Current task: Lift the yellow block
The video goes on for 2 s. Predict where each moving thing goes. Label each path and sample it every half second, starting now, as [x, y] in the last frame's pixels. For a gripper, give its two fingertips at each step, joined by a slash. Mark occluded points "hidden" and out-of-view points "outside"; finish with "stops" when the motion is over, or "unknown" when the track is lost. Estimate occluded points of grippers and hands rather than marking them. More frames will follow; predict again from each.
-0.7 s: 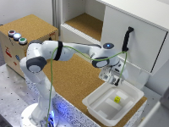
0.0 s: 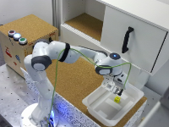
gripper: [121, 89]/[112, 85] [123, 93]/[113, 89] [124, 97]/[114, 92] [123, 98]/[113, 93] [123, 99]/[114, 94]

